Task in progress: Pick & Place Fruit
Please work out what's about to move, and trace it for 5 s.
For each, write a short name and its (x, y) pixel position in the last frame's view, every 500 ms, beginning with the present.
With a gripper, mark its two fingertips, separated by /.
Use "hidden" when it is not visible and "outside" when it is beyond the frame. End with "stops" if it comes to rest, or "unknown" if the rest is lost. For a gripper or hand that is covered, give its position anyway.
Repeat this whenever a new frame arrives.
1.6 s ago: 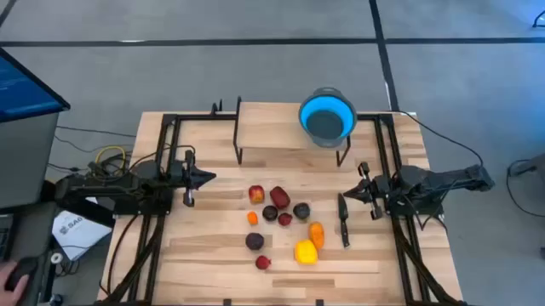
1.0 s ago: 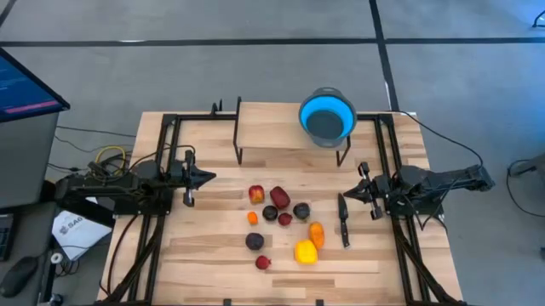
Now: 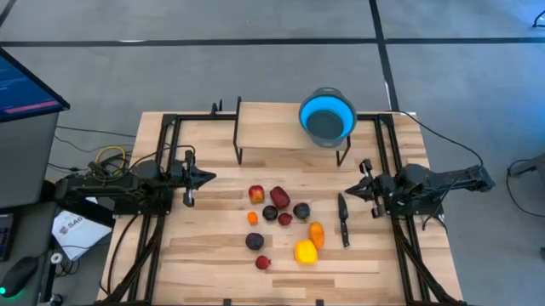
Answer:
orange mango: (316, 235) (316, 235) (316, 235) (316, 235) (316, 235) (315, 233) (307, 202) (306, 123) (324, 113) (328, 115) hidden
robot's right gripper: (346, 191)/(346, 191) (354, 173)/(354, 173) (305, 198)/(305, 194) (315, 228)/(328, 218) (309, 239)/(325, 231) (311, 235)/(323, 230) (301, 210)/(311, 204) (306, 119)/(316, 110) (320, 114)/(328, 103) (322, 117)/(328, 104) (323, 113)/(334, 98)

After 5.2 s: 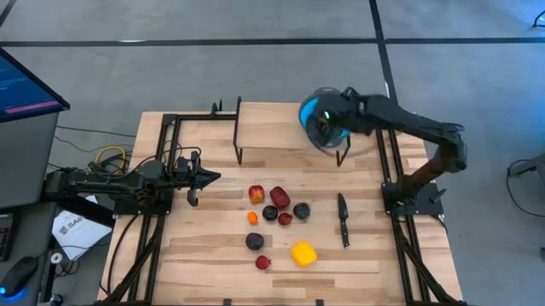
yellow bell pepper: (303, 253) (303, 253) (303, 253) (301, 252) (293, 248) (289, 246) hidden hidden hidden (284, 227) (310, 179)
robot's right gripper: (317, 124)/(329, 109) (298, 212)/(306, 193) (303, 259)/(313, 240) (296, 262)/(311, 246) (298, 258)/(314, 243) (291, 260)/(298, 238) (298, 254)/(286, 236) (294, 253)/(278, 240) (290, 255)/(277, 241) (282, 237)/(284, 218) (307, 185)/(323, 173)

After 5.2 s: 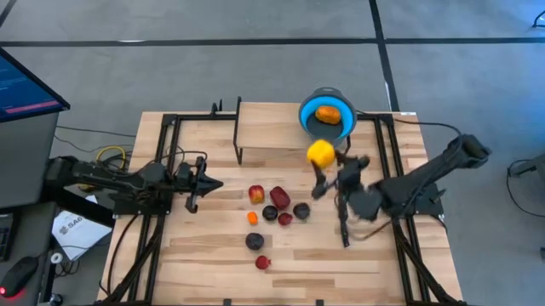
yellow bell pepper: (321, 154) (321, 110) (316, 111) (314, 114) (316, 118) (322, 124) stops
robot's right gripper: (313, 159)/(331, 148) (311, 114)/(328, 105) (304, 114)/(320, 107) (305, 119)/(321, 113) (303, 120)/(322, 113) (308, 117)/(326, 109) (297, 179)/(311, 158) (290, 228)/(300, 206) (299, 211)/(316, 198) (300, 213)/(314, 203) (295, 213)/(304, 204)

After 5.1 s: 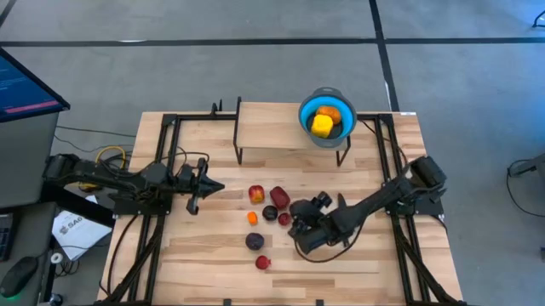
dark mangosteen: (297, 209) (272, 212) (271, 214) (271, 212) (270, 207) (269, 207) (267, 208) (269, 205) (267, 208) (268, 205) (267, 211)
robot's left gripper: (225, 187)/(225, 187) (238, 184)/(238, 187) (256, 192)/(253, 210) (266, 198)/(261, 217) (272, 197)/(270, 215) (275, 201)/(272, 215) (273, 205)/(271, 218) (274, 199)/(272, 211) stops
robot's right gripper: (291, 214)/(300, 203) (270, 220)/(276, 206) (267, 222)/(272, 208) (269, 218)/(274, 204) (263, 214)/(269, 200) (263, 213)/(269, 199) (262, 220)/(268, 202) (280, 217)/(288, 199) (283, 217)/(299, 203) (263, 214)/(274, 197) (263, 215)/(272, 202)

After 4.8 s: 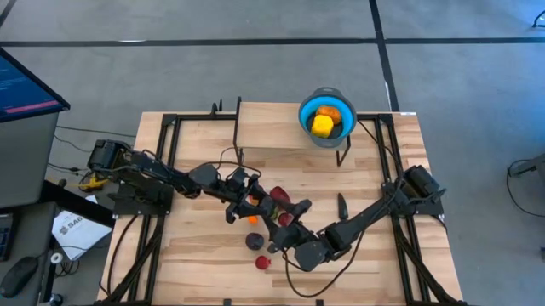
dark mangosteen: (267, 207) (267, 216) (278, 218) (309, 164) (327, 128) (330, 125) (332, 125) stops
robot's left gripper: (274, 199)/(268, 210) (275, 196)/(267, 211) (259, 181)/(255, 201) (246, 189)/(246, 205) (247, 188)/(247, 205) (247, 187)/(247, 204) (247, 187)/(247, 204) (248, 187)/(247, 204) (248, 187)/(247, 204) (248, 187)/(247, 204) (247, 192)/(244, 210)
robot's right gripper: (263, 216)/(273, 200) (263, 217)/(270, 206) (271, 231)/(277, 218) (301, 174)/(310, 164) (338, 121)/(351, 116) (337, 124)/(350, 118) (334, 127)/(347, 120) (330, 126)/(343, 120) (333, 116)/(351, 107) (317, 156)/(331, 140) (285, 232)/(296, 215)

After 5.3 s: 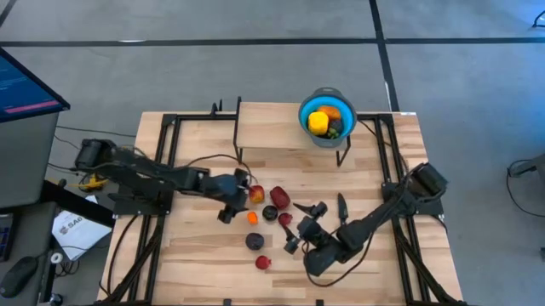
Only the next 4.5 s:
red-yellow apple: (256, 194) (256, 193) (252, 191) (244, 187) (246, 189) (247, 198) (249, 208) (255, 213) (280, 192) (304, 171)
robot's left gripper: (254, 192)/(248, 208) (262, 187)/(254, 200) (259, 185)/(252, 199) (246, 180)/(240, 196) (247, 181)/(241, 197) (252, 191)/(248, 204) (254, 213)/(248, 226) (257, 212)/(250, 225) (260, 206)/(252, 222) (262, 199)/(254, 218)
robot's right gripper: (280, 221)/(293, 205) (280, 224)/(293, 207) (279, 222)/(291, 205) (279, 222)/(291, 206) (277, 221)/(290, 204) (276, 225)/(287, 208) (263, 233)/(263, 212) (251, 223)/(248, 208) (254, 225)/(254, 211) (291, 212)/(299, 198)

